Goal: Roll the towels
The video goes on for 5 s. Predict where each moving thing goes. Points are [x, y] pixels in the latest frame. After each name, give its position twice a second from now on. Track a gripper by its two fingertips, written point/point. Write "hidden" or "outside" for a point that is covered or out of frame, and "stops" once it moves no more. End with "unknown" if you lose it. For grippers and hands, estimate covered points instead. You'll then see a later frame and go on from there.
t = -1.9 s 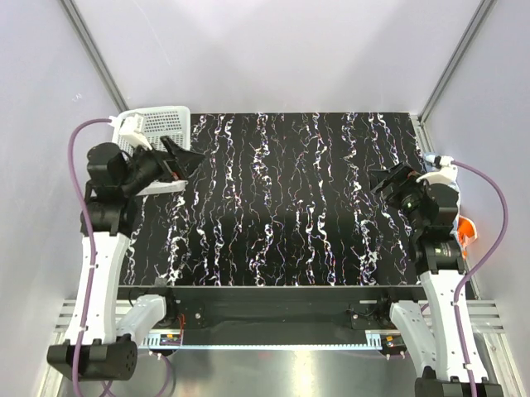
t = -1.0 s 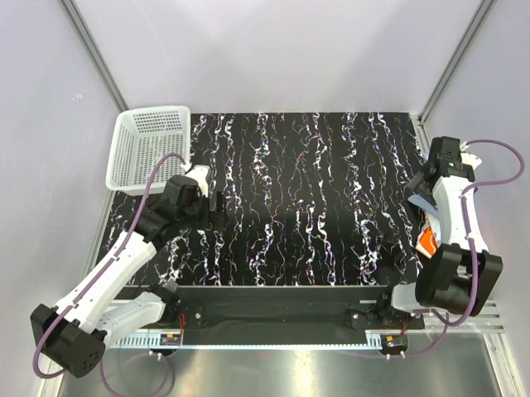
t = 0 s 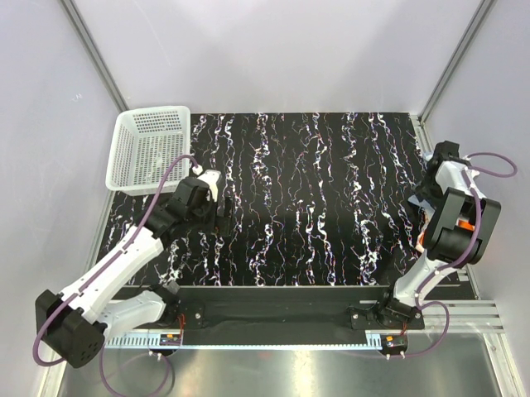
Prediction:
blue and white bear towel: [436, 192] [436, 192] [434, 194] [365, 193] [318, 193] [311, 194] [311, 194] [308, 198] [297, 214] [287, 223] [287, 222]
robot's left gripper: [205, 220]/[233, 226] [206, 222]/[233, 227] [207, 222]/[234, 228] [205, 223]/[232, 229] [200, 223]/[228, 228] [241, 228]/[268, 232] [267, 228]/[292, 231] [276, 230]/[276, 230] [235, 238]/[235, 238] [220, 248]/[220, 248] [220, 247]/[220, 247]
robot's right gripper: [422, 201]/[442, 220] [421, 207]/[433, 218] [424, 200]/[426, 201] [331, 171]/[336, 173] [263, 186]/[290, 190] [330, 194]/[356, 206] [334, 204]/[360, 217] [334, 208]/[360, 221] [330, 189]/[356, 199] [322, 187]/[347, 195] [332, 190]/[341, 192]

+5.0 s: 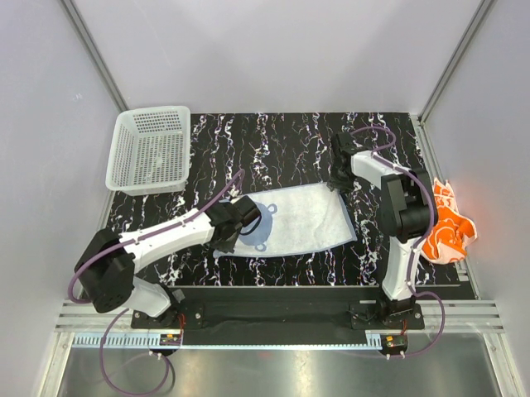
robot's left gripper: [220, 247]/[220, 248] [221, 248]/[222, 248] [208, 242]/[236, 249] [205, 255]/[229, 250] [211, 255]/[227, 250] [215, 252]/[219, 250] [211, 249]/[214, 248] [212, 249]/[214, 248] [213, 246]/[214, 246] [217, 250]/[218, 250] [220, 222]/[221, 221]
robot's right gripper: [333, 190]/[341, 192] [346, 191]/[352, 194] [349, 195]/[373, 204] [348, 224]/[369, 237] [346, 226]/[365, 238] [350, 236]/[364, 249] [352, 249]/[359, 257] [346, 252]/[353, 257] [349, 254]/[349, 254] [354, 253]/[354, 253] [353, 227]/[353, 227]

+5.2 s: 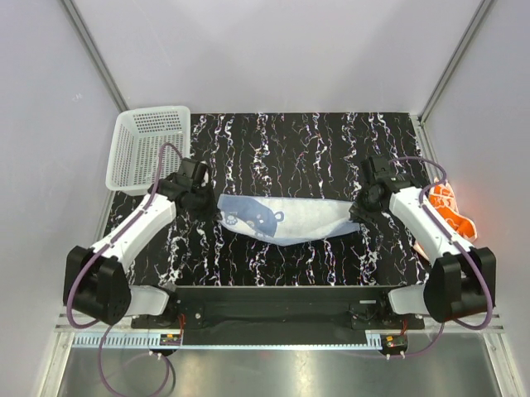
blue and white bear towel: [287, 219] [287, 214] [287, 212] [287, 212] [287, 212] [287, 212] [290, 212] [302, 212] [309, 211] [300, 209] [292, 210]
robot's left gripper: [220, 217]/[221, 217] [215, 209]/[215, 208] [219, 204]/[220, 204] [201, 192]/[226, 187] [191, 195]/[218, 190] [193, 197]/[220, 193] [194, 197]/[218, 193] [201, 209]/[203, 209] [202, 219]/[203, 219] stops
robot's right gripper: [352, 220]/[352, 220] [353, 205]/[353, 205] [353, 201]/[355, 202] [352, 178]/[373, 191] [356, 199]/[376, 214] [351, 221]/[364, 233] [356, 224]/[359, 226] [376, 218]/[376, 218] [381, 198]/[381, 198] [334, 180]/[334, 180] [296, 181]/[296, 181]

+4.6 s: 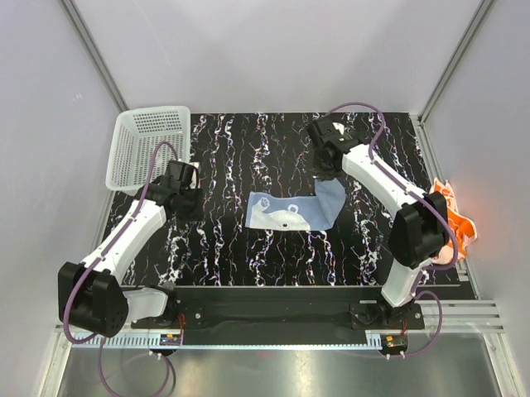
blue and white bear towel: [298, 208] [290, 210] [283, 213] [281, 213] [281, 213] [281, 213] [281, 213] [280, 213] [277, 213] [270, 211] [267, 210]
robot's left gripper: [199, 219]/[204, 218] [199, 219]/[204, 218] [198, 218]/[204, 218] [198, 218]/[203, 218] [196, 218]/[201, 218] [217, 214]/[229, 214] [242, 206]/[256, 207] [254, 208]/[267, 210] [258, 208]/[258, 208] [237, 196]/[246, 197] [237, 203]/[244, 203]
robot's right gripper: [320, 179]/[320, 179] [286, 187]/[286, 187] [265, 207]/[265, 207] [246, 228]/[264, 222] [246, 212]/[275, 206] [305, 220]/[330, 225] [307, 221]/[321, 227] [306, 221]/[320, 227] [306, 222]/[319, 228] [302, 220]/[315, 226] [309, 227]/[315, 230]

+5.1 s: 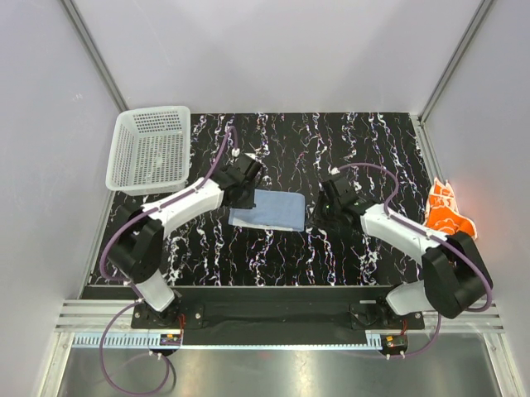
blue and white bear towel: [267, 210] [266, 210] [265, 210] [257, 211] [252, 213] [252, 213] [247, 230] stops
robot's left gripper: [246, 205]/[248, 205] [250, 215]/[251, 215] [238, 221]/[239, 220] [231, 221]/[233, 221] [208, 212]/[236, 211] [197, 218]/[226, 220] [204, 221]/[232, 225] [213, 220]/[241, 229] [249, 231]/[267, 240] [256, 256]/[268, 265] [255, 263]/[267, 271]
robot's right gripper: [307, 224]/[307, 224] [290, 229]/[290, 229] [287, 233]/[287, 233] [286, 261]/[286, 261] [288, 211]/[303, 217] [281, 217]/[288, 220] [273, 246]/[277, 247] [284, 247]/[308, 251] [283, 235]/[300, 240] [278, 240]/[292, 245] [277, 239]/[292, 245]

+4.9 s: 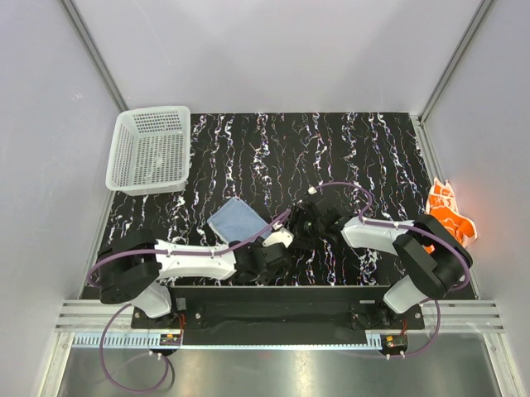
blue and white bear towel: [248, 233] [248, 236] [247, 237] [247, 237] [248, 237] [259, 244] [263, 245] [260, 244] [255, 244] [251, 243] [248, 242]
robot's left gripper: [255, 263]/[267, 271] [262, 265]/[267, 269] [264, 266]/[266, 267] [267, 266]/[268, 267] [269, 267]/[270, 268] [272, 274]/[273, 275] [279, 270]/[280, 270] [271, 268]/[272, 268] [266, 271]/[267, 270] [263, 270]/[264, 269] [254, 270]/[262, 265]
robot's right gripper: [277, 239]/[292, 245] [281, 245]/[288, 248] [280, 246]/[284, 248] [284, 242]/[287, 244] [289, 232]/[294, 236] [307, 233]/[318, 240] [312, 237]/[324, 244] [291, 247]/[299, 250] [282, 246]/[290, 249] [277, 245]/[281, 247] [272, 243]/[275, 244]

